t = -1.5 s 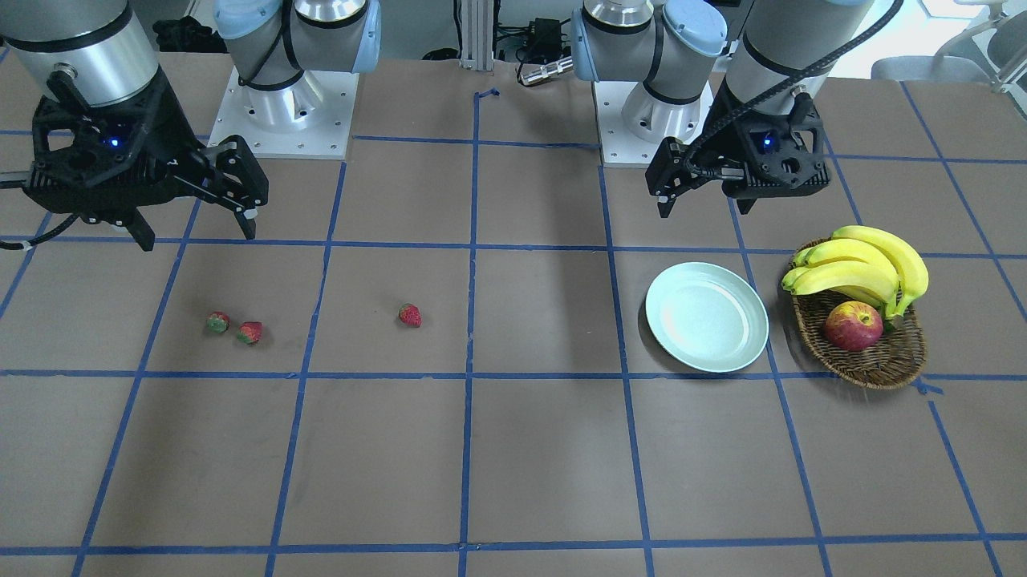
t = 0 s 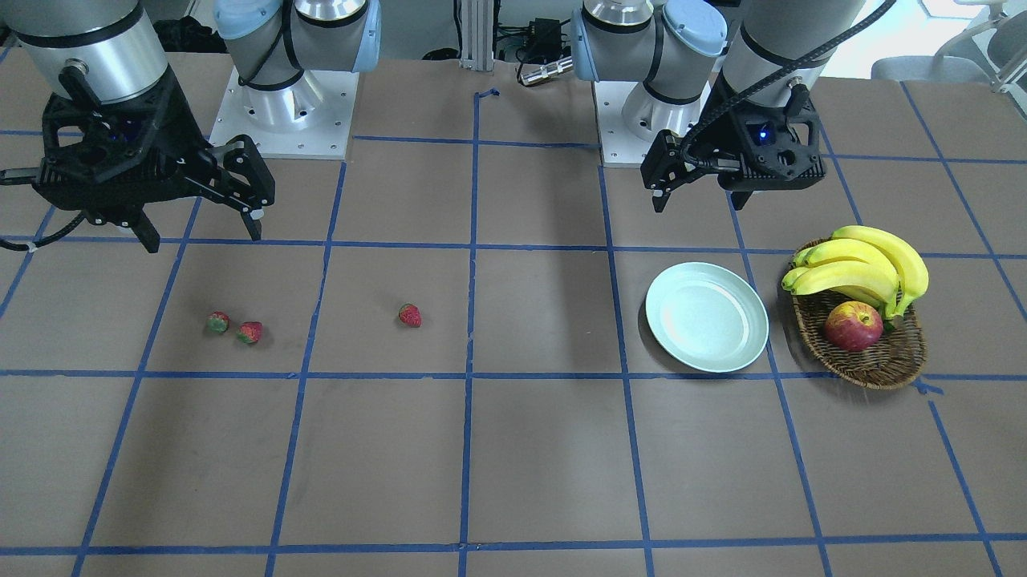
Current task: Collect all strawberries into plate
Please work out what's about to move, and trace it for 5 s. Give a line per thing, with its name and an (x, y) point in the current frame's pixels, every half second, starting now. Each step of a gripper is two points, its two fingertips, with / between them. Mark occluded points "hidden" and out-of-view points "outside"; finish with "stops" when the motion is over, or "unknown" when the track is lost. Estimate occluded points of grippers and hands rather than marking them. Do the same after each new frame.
red strawberry: (411, 316) (411, 316) (411, 316) (411, 316) hidden hidden hidden hidden hidden (544, 306) (544, 306)
robot's right gripper: (255, 235)/(161, 246) (259, 237)/(166, 248) (268, 241)/(176, 253) (379, 271)/(306, 283) (430, 301)/(372, 312) (434, 308)/(381, 317) (425, 317)/(392, 323) (429, 325)/(411, 326) (511, 304)/(492, 305) (553, 311)/(535, 311) (559, 310)/(518, 311)

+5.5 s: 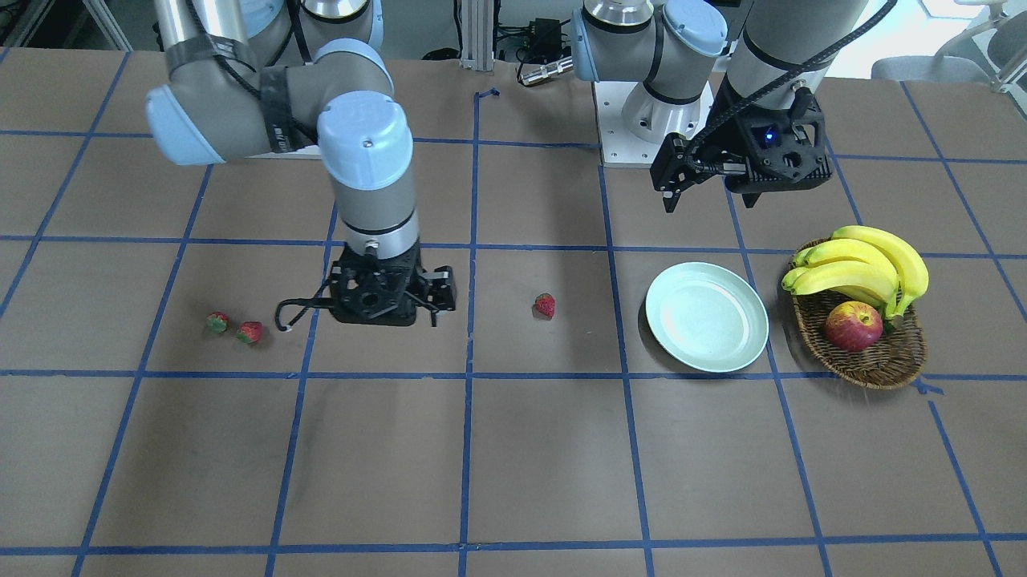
red strawberry with green top: (249, 333) (249, 333) (249, 333) (249, 333) (256, 337) (266, 342) (276, 348) (396, 328) (483, 315) (501, 318) (512, 319)
robot's right gripper: (430, 321)/(365, 318) (284, 331)/(217, 324) (274, 334)/(218, 318) (284, 340)/(234, 319) (283, 339)/(240, 321) (268, 336)/(250, 329) (268, 346)/(249, 340) (411, 326)/(390, 327) (519, 302)/(500, 306) (522, 306)/(504, 309) (504, 295)/(450, 306)

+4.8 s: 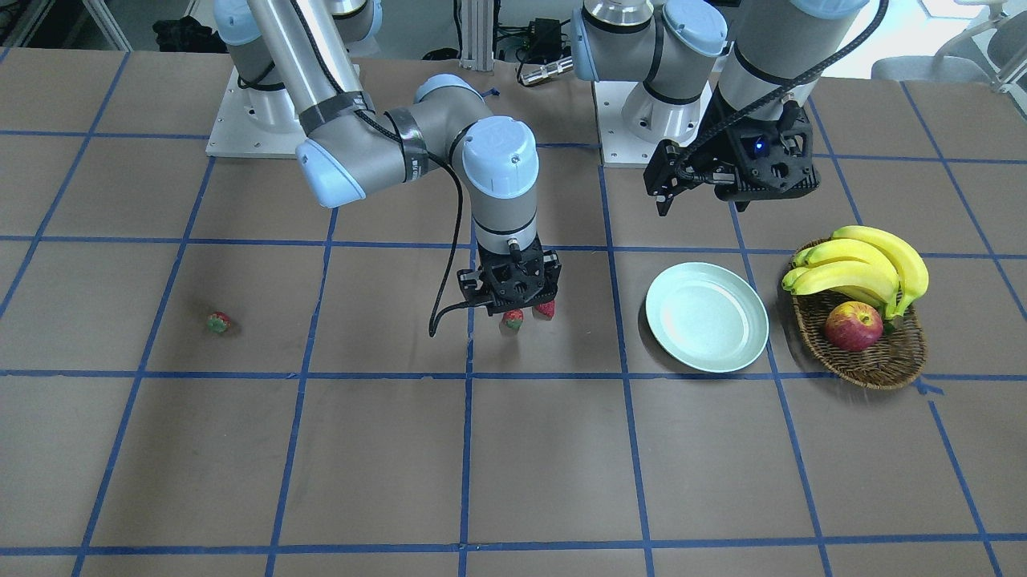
red strawberry with green top: (218, 322) (218, 322) (218, 322) (218, 322) (218, 322) (218, 323) (215, 324) (321, 319) (434, 314) (497, 311) (499, 312)
robot's right gripper: (527, 301)/(489, 309) (395, 302)/(330, 313) (245, 313)/(179, 317) (245, 317)/(183, 324) (244, 315)/(185, 320) (243, 319)/(197, 322) (229, 325)/(209, 326) (336, 322)/(314, 321) (483, 306)/(464, 304) (507, 313)/(489, 311) (502, 312)/(493, 311)

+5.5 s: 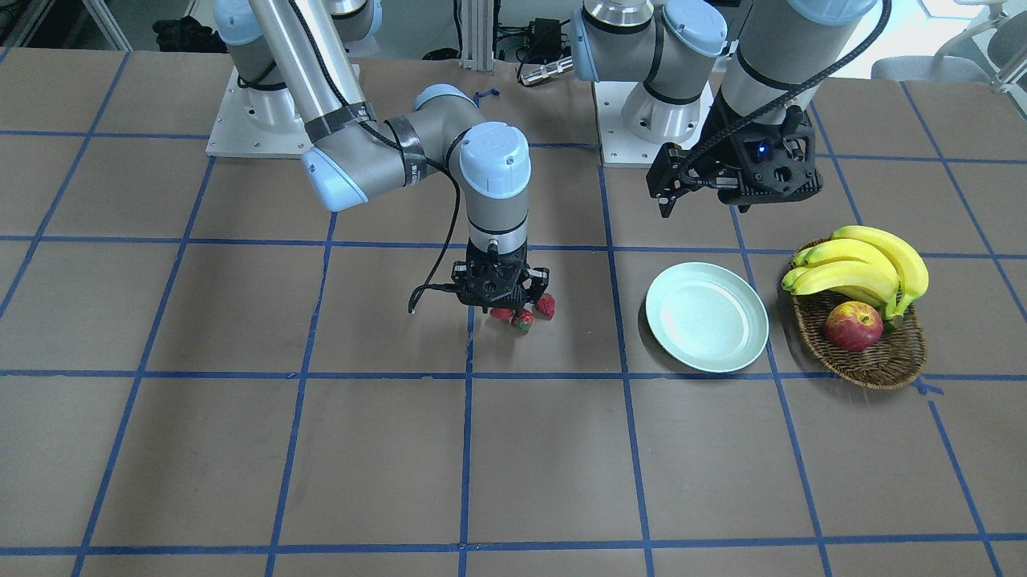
red strawberry: (544, 306) (544, 306) (544, 306) (544, 306) (544, 306) (544, 306) (544, 306) (544, 306) (552, 309) (565, 314) (583, 319)
red strawberry with green top: (501, 313) (495, 324) (490, 335) stops
robot's left gripper: (736, 208)/(666, 213) (736, 208)/(665, 213) (736, 206)/(666, 211) (740, 209)/(669, 216) (711, 222)/(644, 230) (633, 257)/(575, 266) (593, 272)/(540, 280) (574, 291)/(524, 297) (562, 296)/(524, 300) (549, 300)/(533, 301) (587, 310)/(569, 312)
robot's right gripper: (516, 311)/(488, 308) (537, 301)/(482, 297) (495, 302)/(435, 301) (333, 286)/(254, 286) (197, 206)/(94, 209) (262, 185)/(167, 190) (268, 198)/(171, 204) (264, 200)/(167, 205) stops

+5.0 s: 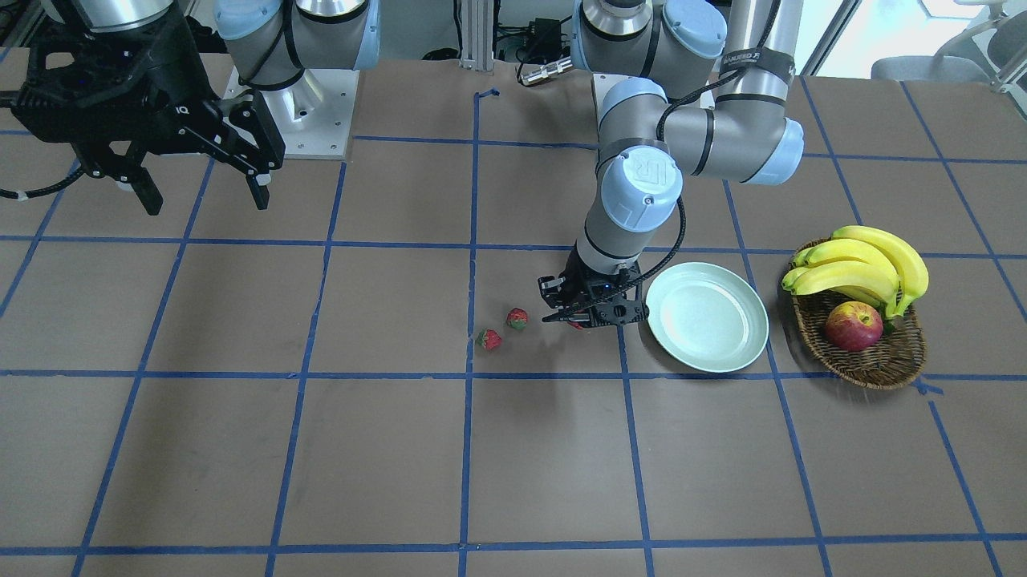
red strawberry: (578, 319) (643, 317) (708, 315) (738, 325) (737, 338) stops
robot's left gripper: (580, 309)/(563, 312) (689, 308)/(670, 311) (743, 302)/(725, 304) (748, 304)/(724, 306) (748, 309)/(694, 313) (672, 313)/(617, 317) (588, 321)/(533, 316) (554, 328)/(503, 319) (539, 325)/(501, 318) (527, 323)/(509, 320) (599, 323)/(579, 323)

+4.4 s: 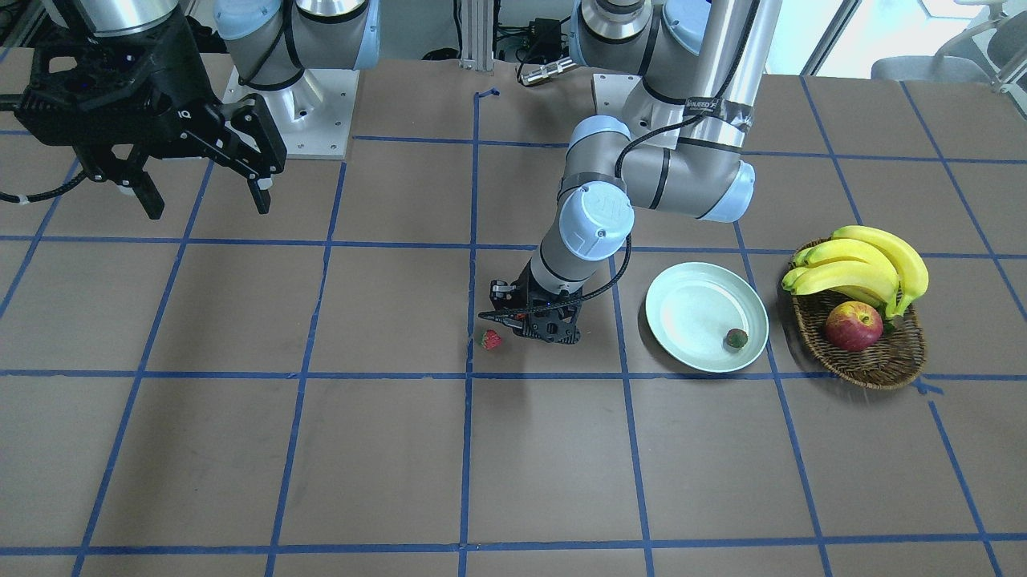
robot's left gripper: (526, 323)/(508, 320) (577, 325)/(557, 324) (699, 317)/(679, 319) (728, 303)/(709, 306) (734, 307)/(714, 310) (758, 318)/(703, 327) (675, 330)/(618, 339) (566, 342)/(508, 344) (525, 343)/(472, 341) (513, 342)/(464, 340) (497, 344)/(473, 342)

